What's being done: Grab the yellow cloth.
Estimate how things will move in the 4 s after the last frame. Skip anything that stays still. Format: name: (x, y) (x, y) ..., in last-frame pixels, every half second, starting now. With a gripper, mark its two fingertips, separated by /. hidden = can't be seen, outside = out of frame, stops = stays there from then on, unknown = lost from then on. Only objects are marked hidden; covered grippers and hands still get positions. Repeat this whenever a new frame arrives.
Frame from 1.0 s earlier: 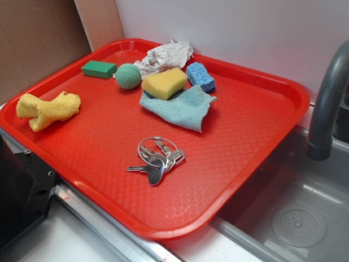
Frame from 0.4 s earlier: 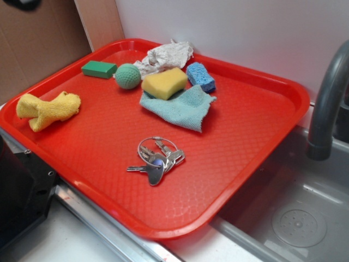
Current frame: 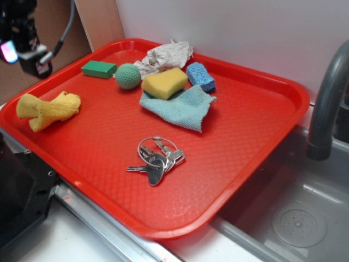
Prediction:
yellow cloth: (48, 111) (55, 119) (61, 122) (65, 120) (63, 123) (53, 95) (48, 56) (60, 33) (71, 9)
robot's right gripper: (12, 60)/(39, 72) (36, 107)/(56, 117) (63, 102)/(81, 115) (75, 102)/(94, 114) (67, 127)/(86, 138) (60, 109)/(69, 113) (46, 15)/(56, 15) outside outside

